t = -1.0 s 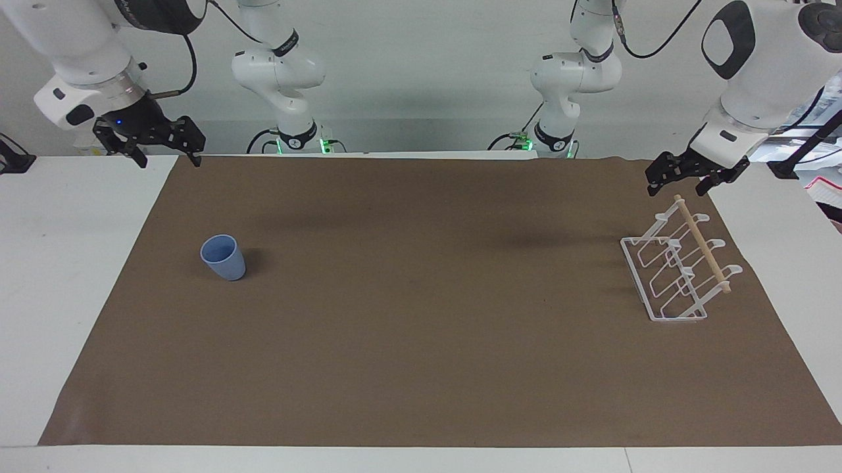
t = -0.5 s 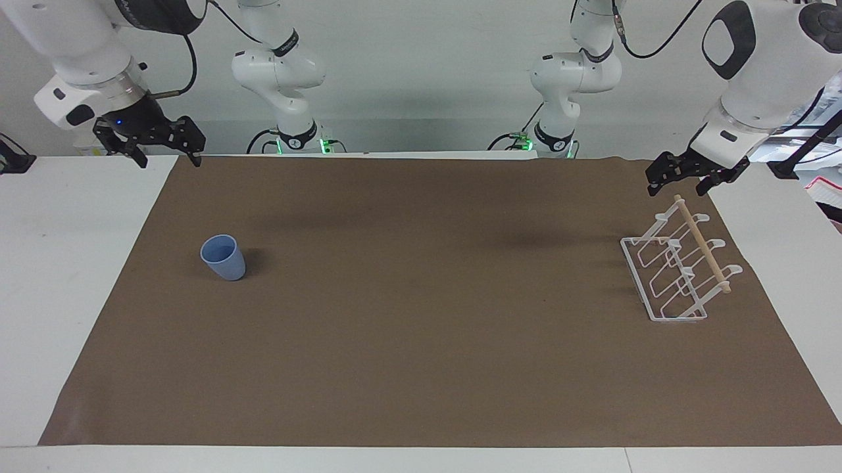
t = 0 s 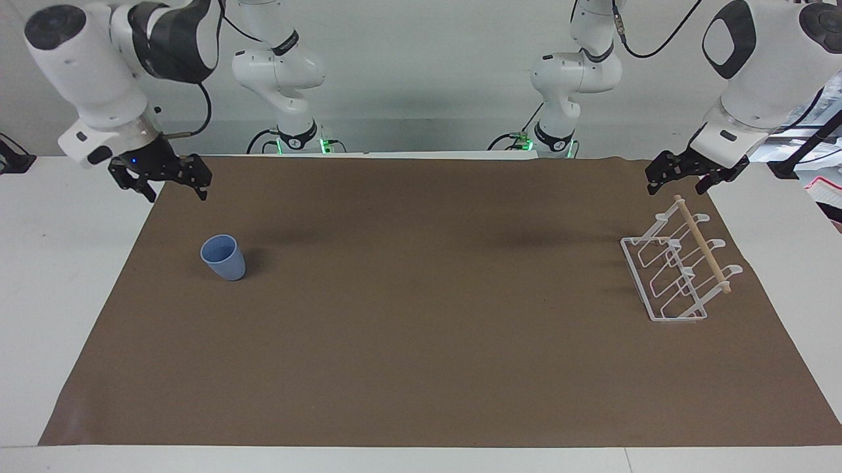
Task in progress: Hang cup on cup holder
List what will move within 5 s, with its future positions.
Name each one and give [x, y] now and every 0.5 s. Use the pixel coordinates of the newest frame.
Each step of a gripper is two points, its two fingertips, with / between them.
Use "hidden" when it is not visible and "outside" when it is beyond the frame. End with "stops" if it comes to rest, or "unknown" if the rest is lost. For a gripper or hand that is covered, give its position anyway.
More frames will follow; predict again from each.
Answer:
blue cup: [224, 258] [224, 258] [224, 258] [228, 255] [263, 236] [363, 203] [465, 179] [493, 174] [493, 175] [492, 176] [545, 198]
robot's left gripper: [653, 190]/[698, 189] [653, 190]/[698, 189] [653, 190]/[698, 189] [654, 190]/[699, 189] [662, 189]/[706, 187] [637, 194]/[671, 184] [573, 198]/[585, 170] [536, 193]/[535, 158] [506, 198]/[504, 166] [501, 199]/[499, 175] [566, 221]/[559, 196]
robot's right gripper: [157, 200]/[204, 198] [186, 242]/[227, 238] [184, 252]/[222, 245] [203, 261]/[220, 257] [225, 247]/[228, 247] [354, 212]/[355, 211] [457, 184]/[459, 183] [485, 177]/[486, 176] [482, 179]/[483, 179] [480, 180]/[481, 180] [427, 200]/[445, 196]

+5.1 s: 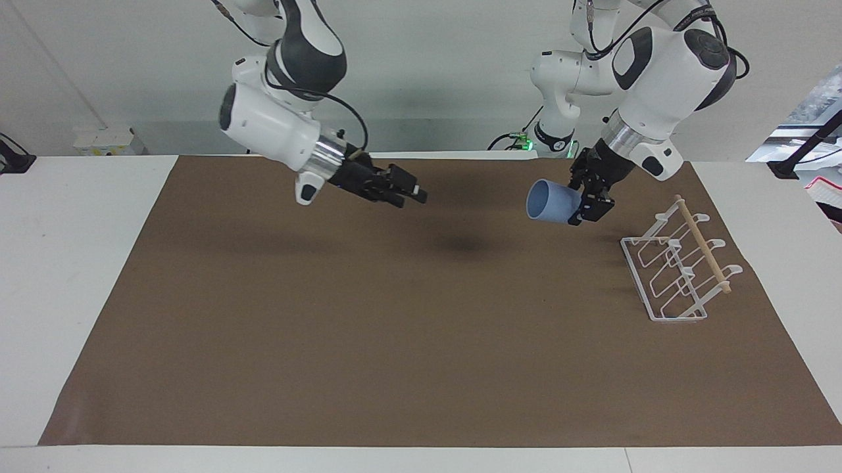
blue cup: [556, 202] [631, 230] [702, 247] [702, 260] [695, 266] [682, 277] [674, 284] stops
robot's left gripper: [579, 223]/[573, 199] [648, 244]/[649, 217] [717, 261]/[716, 228] [713, 276]/[711, 243] [712, 275]/[709, 244] [700, 289]/[699, 258] [684, 294]/[684, 253] [706, 250]/[716, 208] [700, 212]/[730, 180] [665, 192]/[706, 183] [651, 172]/[694, 174]
robot's right gripper: [397, 204]/[419, 200] [242, 195]/[280, 195] [166, 158]/[214, 162] stops

